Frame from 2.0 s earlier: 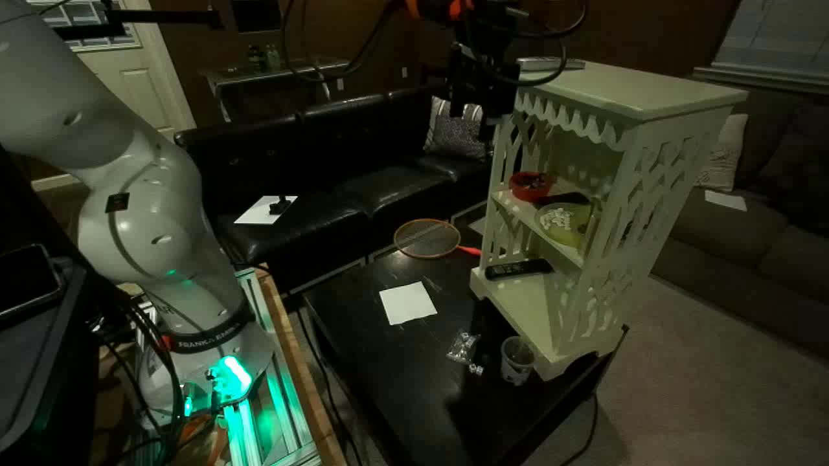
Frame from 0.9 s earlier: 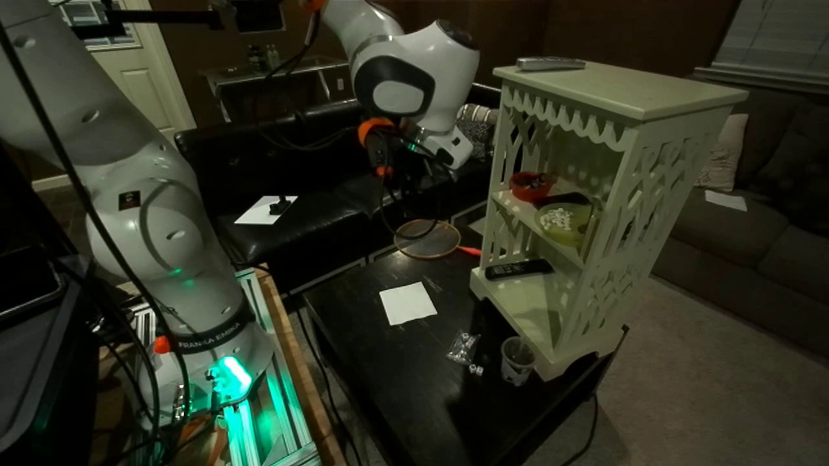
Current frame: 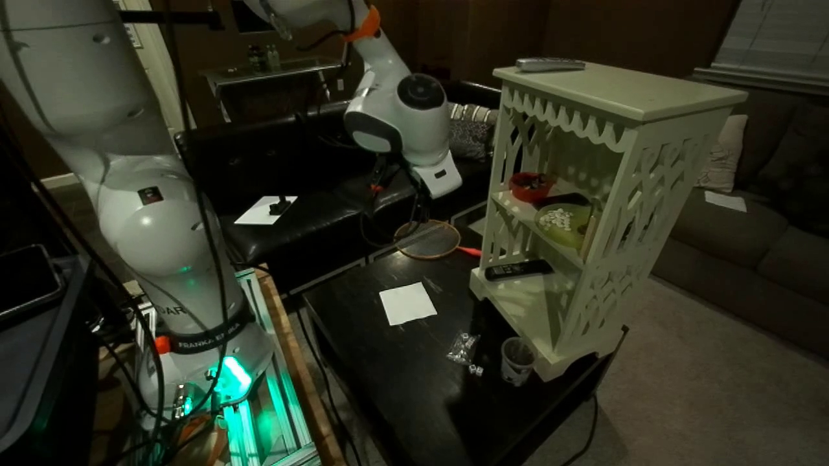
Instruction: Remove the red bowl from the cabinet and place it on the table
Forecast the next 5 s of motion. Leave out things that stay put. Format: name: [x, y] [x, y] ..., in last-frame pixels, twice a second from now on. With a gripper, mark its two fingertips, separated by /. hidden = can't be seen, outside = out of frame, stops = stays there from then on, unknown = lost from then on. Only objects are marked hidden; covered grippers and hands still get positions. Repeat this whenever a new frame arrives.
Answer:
gripper: [427, 219]/[436, 190] [443, 221]/[457, 193] [472, 185]/[488, 155] [491, 199]/[505, 168] [499, 211]/[510, 180] [496, 208]/[508, 177] [487, 204]/[501, 175] [494, 194]/[508, 166] [504, 192]/[515, 168] [509, 191]/[516, 176] [510, 190]/[515, 181]

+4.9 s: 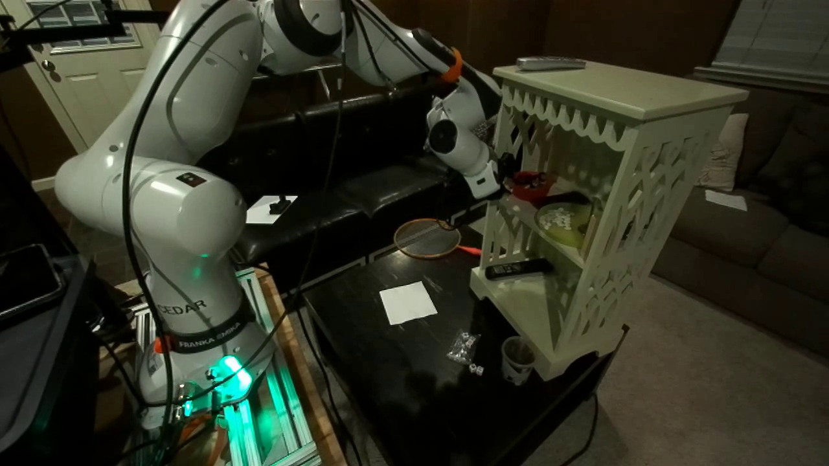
red bowl: [531, 185] [534, 183] [535, 182] [537, 179] [521, 181] [478, 206] [462, 215] [453, 228] [429, 258] [403, 285] [392, 298]
gripper: [509, 192]/[515, 181] [514, 185]/[514, 184] [518, 184]/[518, 184] [520, 180]/[520, 179] [502, 182]/[503, 181] [459, 211]/[459, 210] [443, 218]/[443, 217] [435, 230]/[435, 229] [413, 262]/[413, 262] [381, 298]/[382, 297] [381, 304]/[381, 303]

